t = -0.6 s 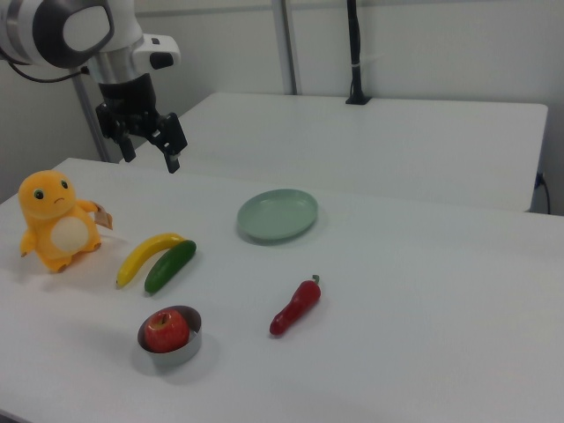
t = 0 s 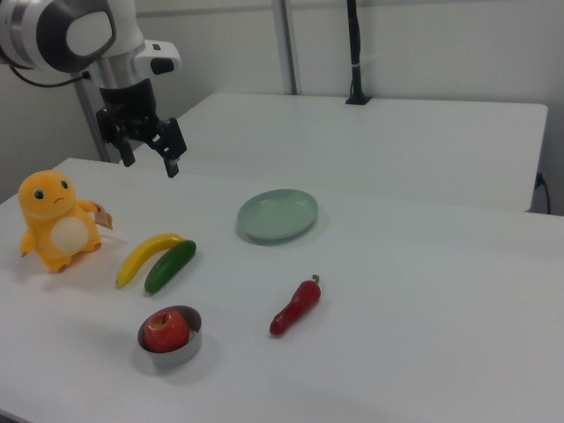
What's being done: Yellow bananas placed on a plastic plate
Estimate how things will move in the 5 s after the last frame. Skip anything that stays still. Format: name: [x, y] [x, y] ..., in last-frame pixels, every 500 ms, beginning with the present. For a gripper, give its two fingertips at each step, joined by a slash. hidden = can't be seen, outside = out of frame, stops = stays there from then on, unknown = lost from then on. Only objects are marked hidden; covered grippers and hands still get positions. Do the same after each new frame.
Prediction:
yellow banana: [144, 253] [144, 253] [144, 253] [145, 253] [146, 252] [147, 252] [161, 230] [185, 194] [223, 179] [255, 176] [265, 185]
gripper: [173, 174]/[134, 165] [159, 186]/[120, 179] [150, 215]/[116, 208] [157, 245]/[127, 238] [157, 257]/[127, 252] [149, 260]/[133, 258] [148, 257]/[139, 255] [174, 210]/[164, 208] [223, 183]/[212, 182] [261, 195]/[250, 195] [277, 200]/[266, 201]

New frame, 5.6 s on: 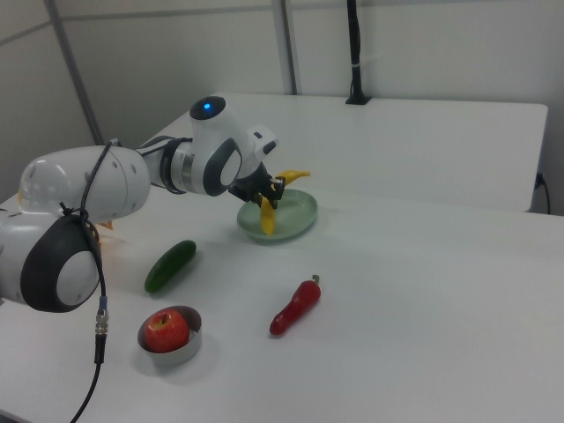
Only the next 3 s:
gripper: [276, 206]/[266, 207] [280, 208]/[256, 210] [284, 206]/[251, 208] [280, 180]/[246, 183] [223, 158]/[185, 155] [165, 173]/[124, 167] [157, 181]/[117, 174]

